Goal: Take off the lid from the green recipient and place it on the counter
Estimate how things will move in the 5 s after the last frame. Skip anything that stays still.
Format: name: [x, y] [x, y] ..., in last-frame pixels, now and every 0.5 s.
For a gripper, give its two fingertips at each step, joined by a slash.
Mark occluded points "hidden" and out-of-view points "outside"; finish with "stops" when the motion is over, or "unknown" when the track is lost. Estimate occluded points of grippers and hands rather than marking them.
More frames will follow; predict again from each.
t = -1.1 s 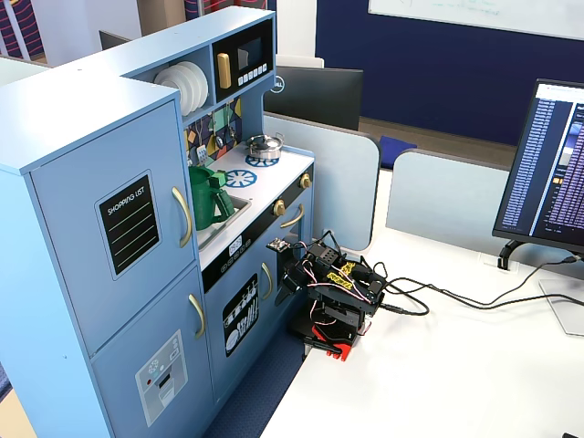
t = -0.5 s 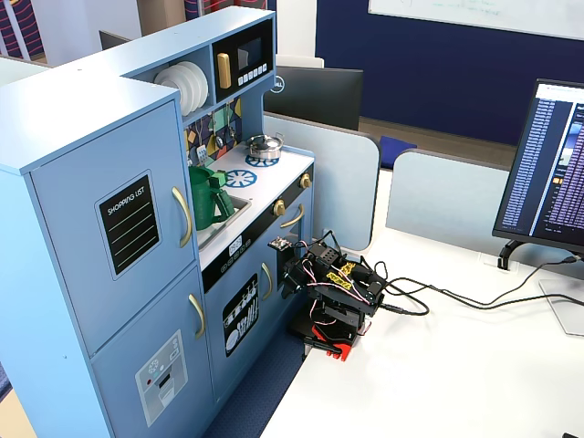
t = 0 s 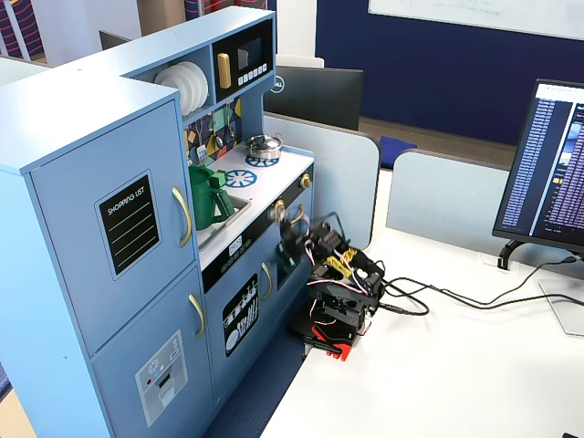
green lid: [202, 178] [202, 178] [202, 178] [202, 178] [202, 178] [202, 178] [202, 178] [202, 178] [202, 176] [202, 173] [213, 160]
black robot gripper: [286, 274]/[287, 268] [243, 224]/[254, 212] [215, 193]/[232, 176] [207, 191]/[224, 174] [200, 186]/[218, 172] [198, 175]/[214, 162] [199, 176]/[216, 164] [203, 179]/[220, 166] [206, 181]/[218, 169] [207, 176]/[217, 168] [222, 164]/[230, 159]

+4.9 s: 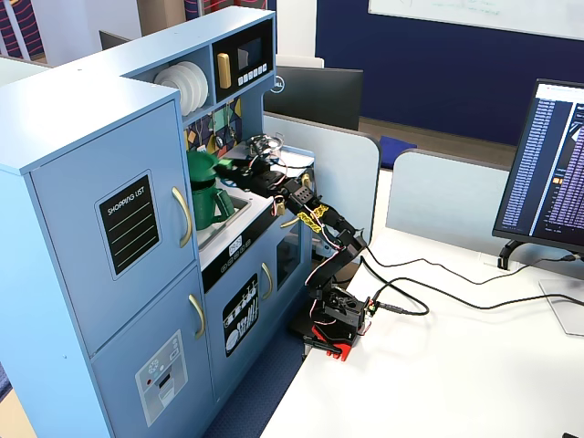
green lid: [204, 163] [247, 146] [256, 175] [255, 179] [254, 183] stops
black robot gripper: [213, 167]/[221, 162] [258, 152]/[265, 151] [265, 179]/[271, 177] [259, 181]/[273, 178] [254, 183]/[274, 179] [257, 219]/[272, 215] [262, 264]/[268, 260] [269, 302]/[268, 297] [277, 307]/[277, 303] stops

